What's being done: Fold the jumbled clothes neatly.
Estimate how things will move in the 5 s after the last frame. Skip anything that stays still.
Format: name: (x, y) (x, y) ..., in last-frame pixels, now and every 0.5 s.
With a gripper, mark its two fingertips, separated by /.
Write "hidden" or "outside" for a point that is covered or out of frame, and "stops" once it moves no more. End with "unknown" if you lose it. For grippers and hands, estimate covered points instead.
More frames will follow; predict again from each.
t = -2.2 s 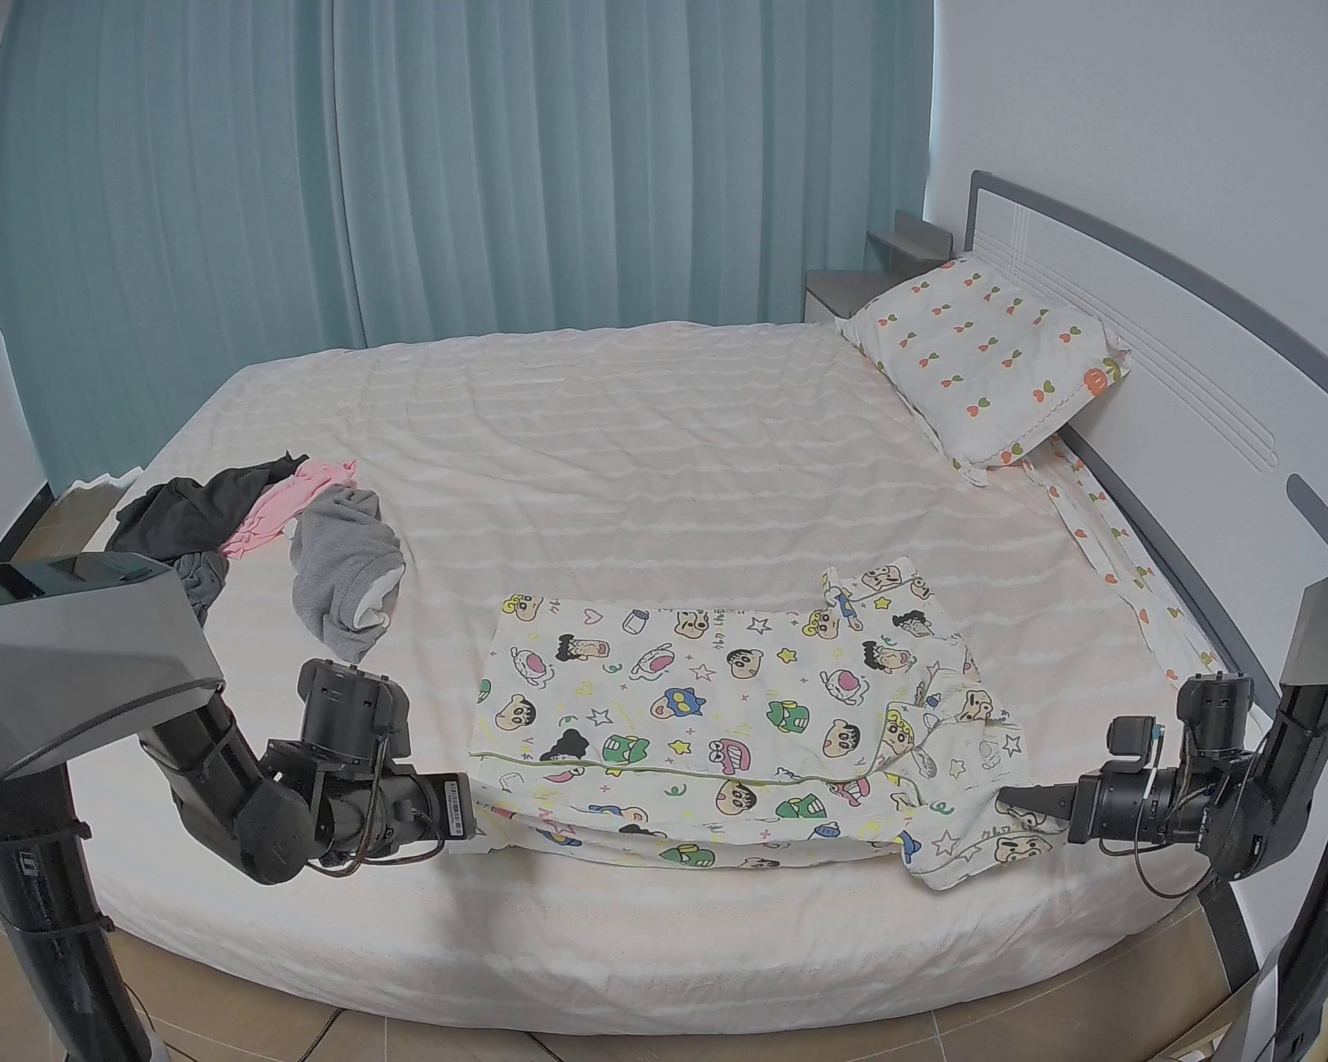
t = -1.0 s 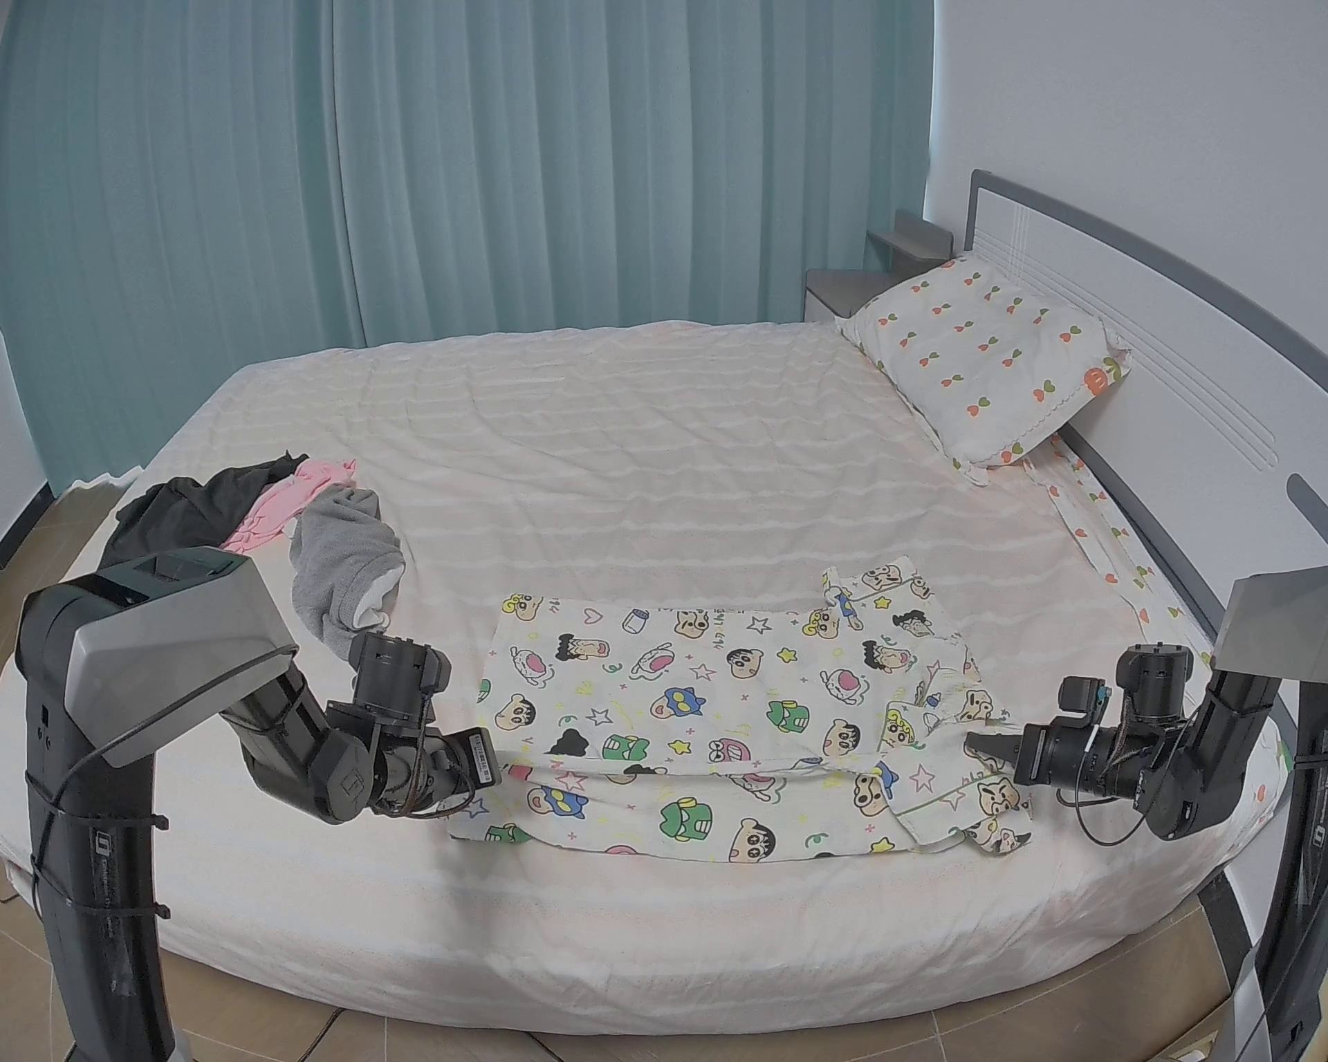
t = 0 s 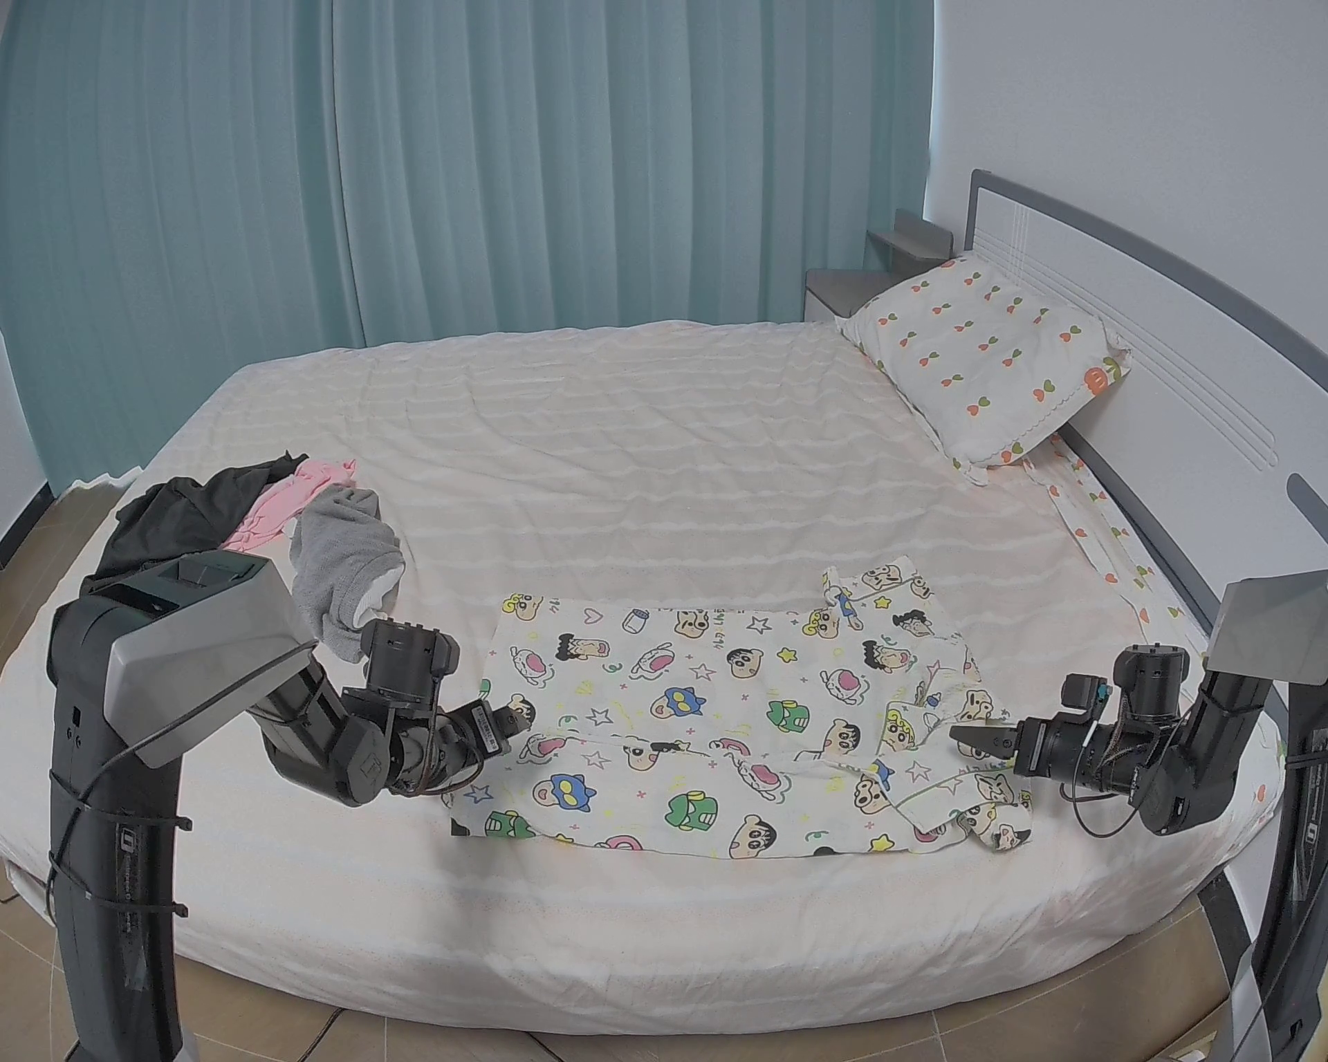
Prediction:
robot's left gripper: (439, 758)/(515, 723) (415, 786)/(482, 733) (411, 838)/(456, 763) (412, 857)/(458, 783) (420, 845)/(467, 773) (424, 854)/(472, 784) stops
robot's right gripper: (959, 727)/(1006, 734) (1019, 668)/(1055, 712) (946, 743)/(985, 804) (932, 789)/(976, 842) (914, 768)/(959, 820) (941, 754)/(986, 808) (968, 741)/(1011, 798) (981, 749)/(1031, 800) (963, 741)/(1007, 798) (945, 750)/(991, 806) (942, 741)/(984, 794)

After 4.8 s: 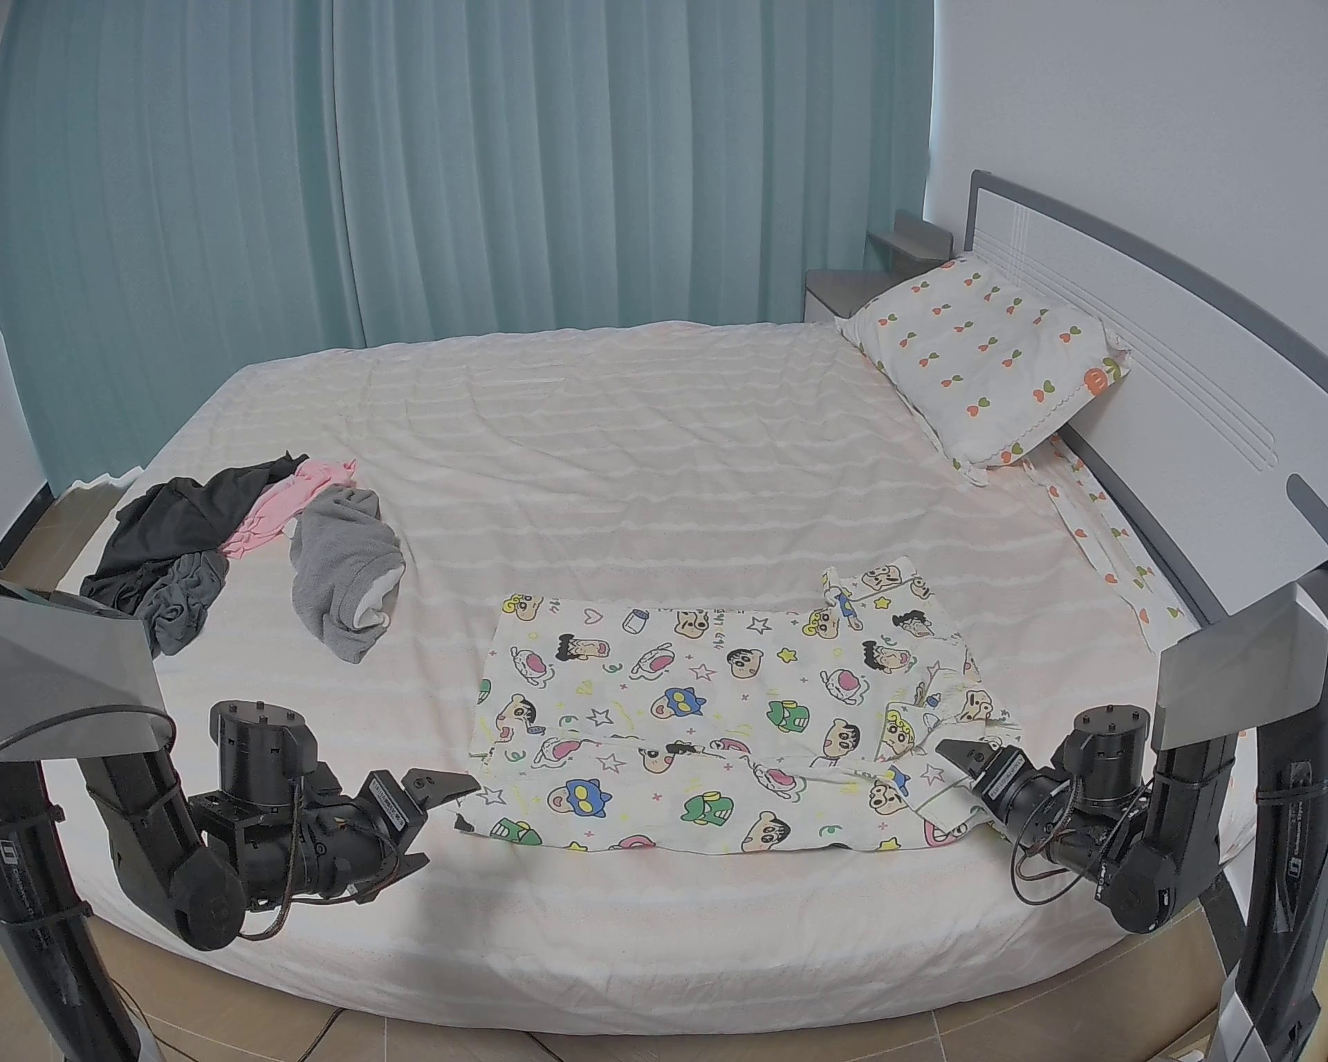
robot's right gripper: (942, 744)/(988, 800) (962, 769)/(965, 774) (945, 746)/(946, 748) (913, 650)/(915, 652) (915, 629)/(917, 631) (919, 659)/(921, 661) (932, 753)/(934, 754) (907, 795)/(929, 804) (900, 748)/(958, 796) (930, 784)/(967, 852) (940, 743)/(971, 815)

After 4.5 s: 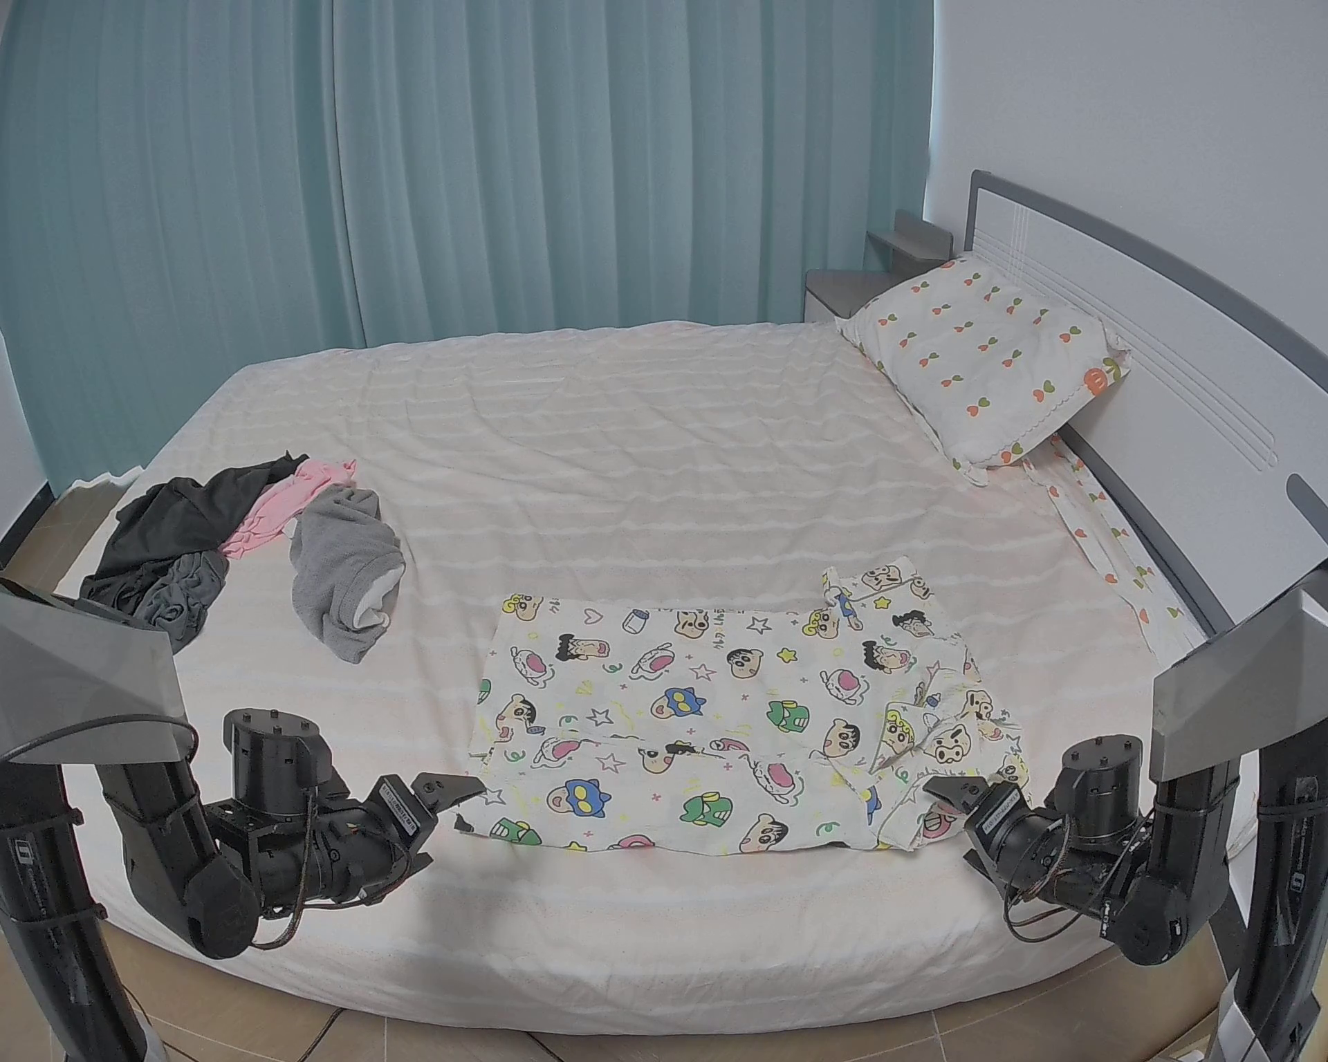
robot's right gripper: (930, 784)/(967, 852) (940, 743)/(971, 815) (971, 779)/(972, 782) (994, 761)/(996, 763) (993, 802)/(1011, 813) (950, 785)/(1015, 818) (844, 731)/(914, 766) (774, 740)/(843, 789) (785, 729)/(850, 777) (779, 680)/(845, 726) (806, 690)/(873, 736)

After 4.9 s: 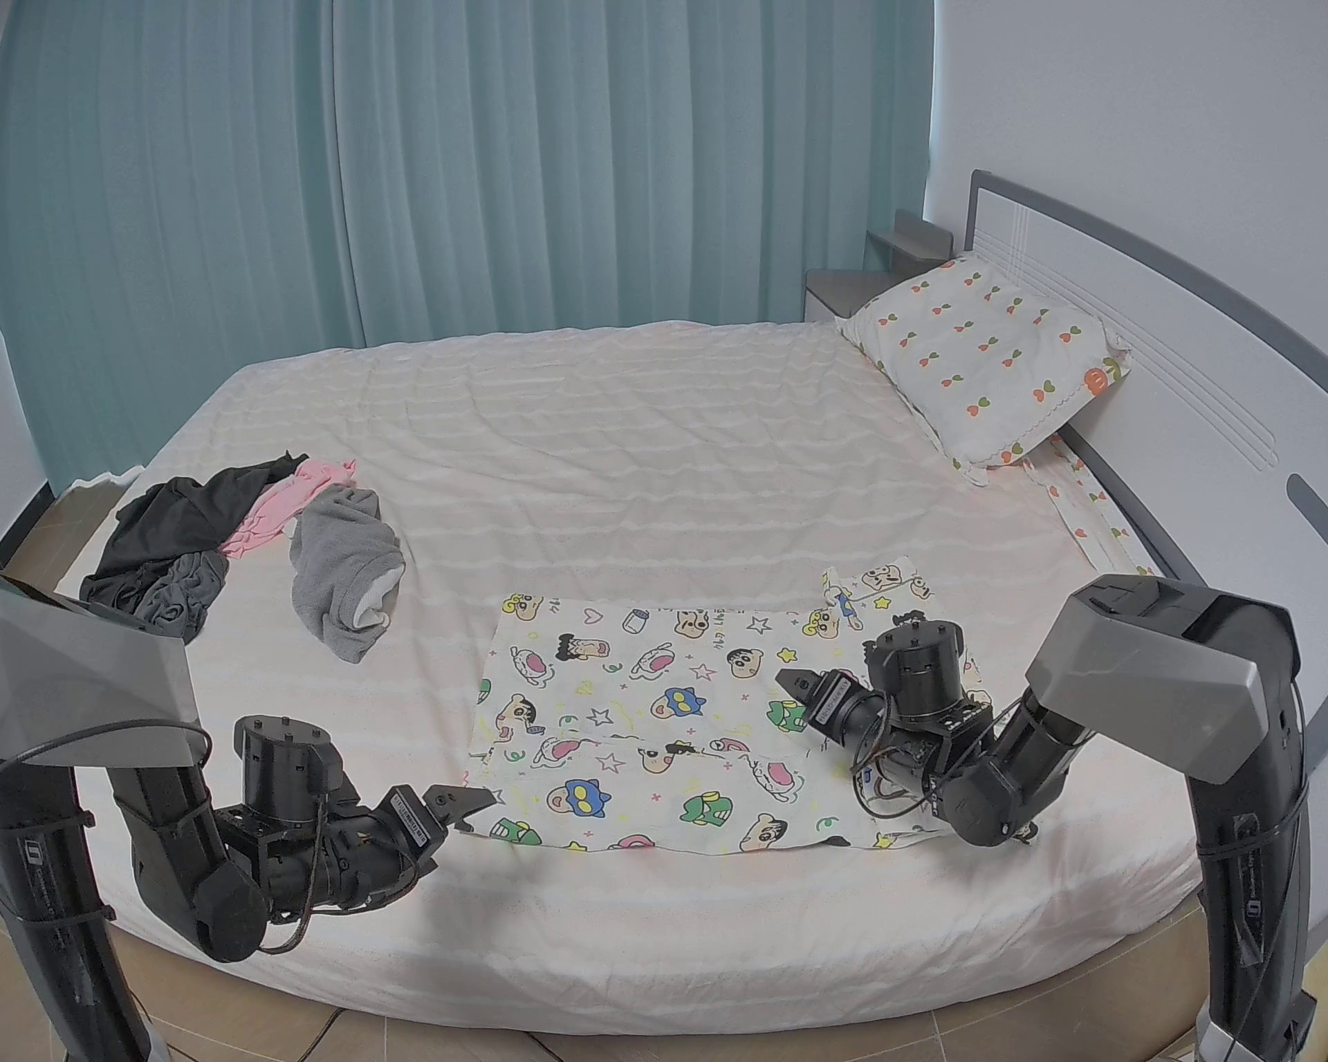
white cartoon-print shirt: (745, 726) (745, 732) (745, 737) (745, 743) (749, 776) (730, 799) (677, 804) (668, 804) (688, 806) stops
robot's left gripper: (434, 861)/(490, 799) (435, 863)/(491, 802) (456, 859)/(507, 804) (454, 874)/(506, 821) (456, 879)/(508, 825) (455, 879)/(508, 826) (449, 870)/(504, 818) (444, 861)/(501, 809) (444, 860)/(500, 809) (417, 837)/(495, 832) (397, 820)/(471, 810)
robot's right gripper: (790, 681)/(857, 727) (896, 718)/(962, 758) (930, 733)/(993, 770) (926, 733)/(991, 769) (918, 738)/(983, 772) (916, 739)/(982, 774) (913, 741)/(979, 775) (906, 751)/(973, 784) (905, 753)/(972, 785) (903, 757)/(971, 789) (879, 799)/(951, 825)

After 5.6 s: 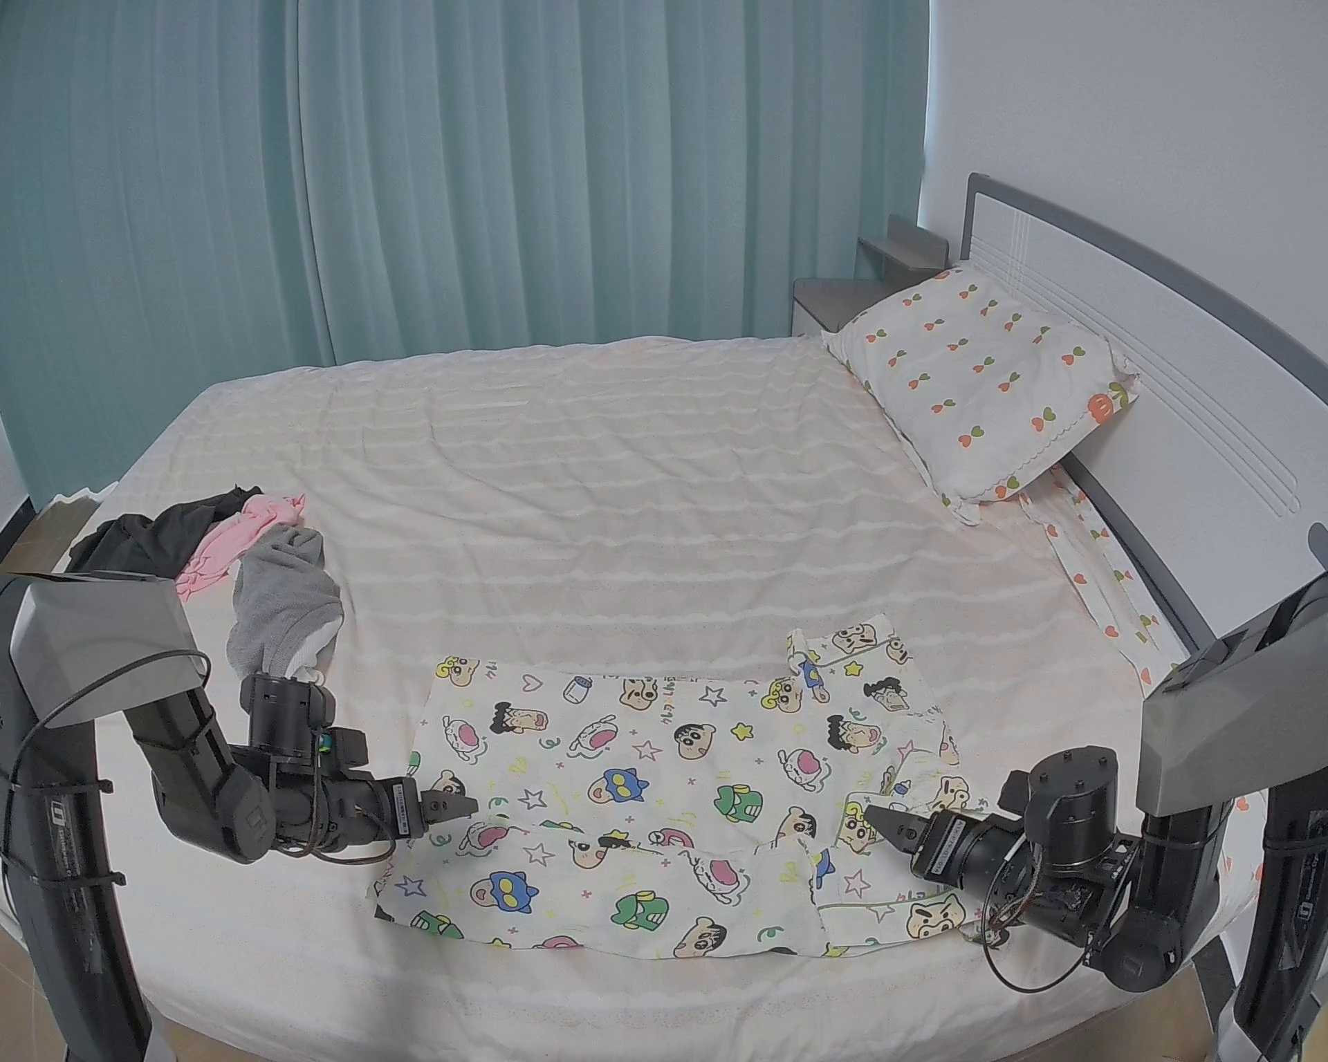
robot's left gripper: (403, 816)/(475, 807) (403, 823)/(480, 824) (422, 830)/(493, 834) (425, 831)/(428, 831) (416, 824)/(419, 824) (415, 823)/(424, 823) (403, 823)/(481, 825) (438, 826)/(448, 827) (425, 834)/(428, 834) (404, 840)/(407, 841) (383, 848)/(387, 848)

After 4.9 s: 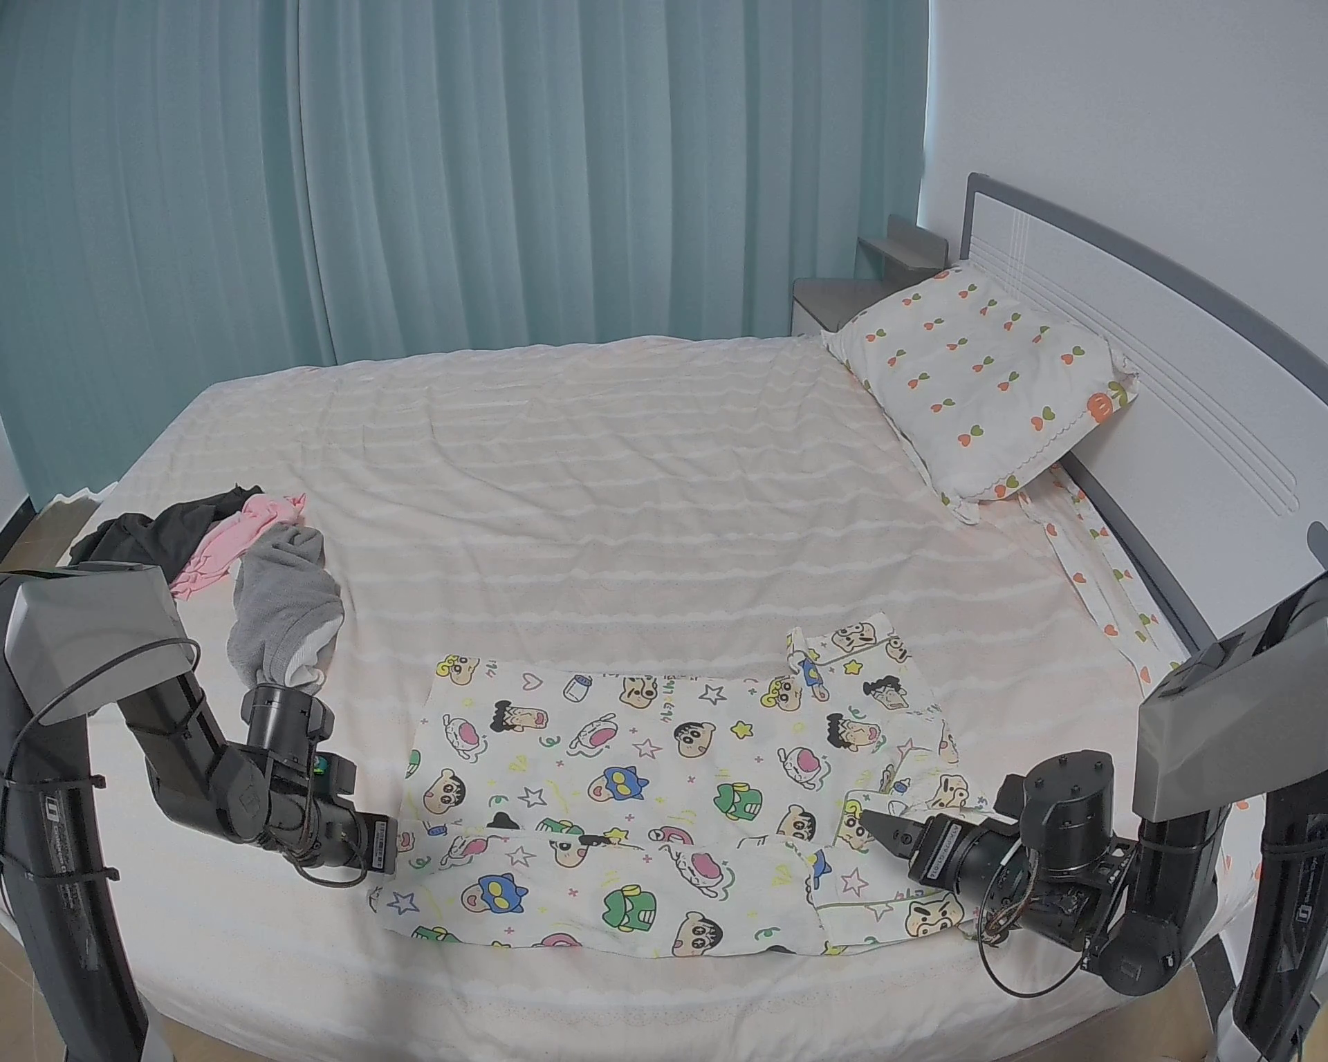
white cartoon-print shirt: (689, 809) (689, 809) (689, 809) (691, 823) (692, 832) stops
robot's left gripper: (387, 848)/(391, 849) (386, 825)/(389, 825) (407, 749)/(410, 747) (425, 713)/(428, 711) (443, 693)/(446, 692) (457, 682)/(459, 680) (442, 687)/(445, 686) (415, 695)/(449, 676) (419, 708)/(484, 681) (434, 720)/(499, 695) (463, 711)/(466, 710)
robot's right gripper: (868, 814)/(942, 837) (870, 813)/(943, 836) (889, 788)/(960, 817) (892, 784)/(962, 812) (887, 787)/(958, 815) (884, 795)/(956, 822) (873, 814)/(947, 837) (873, 816)/(947, 838) (873, 819)/(947, 841) (870, 819)/(945, 840) (912, 738)/(980, 761)

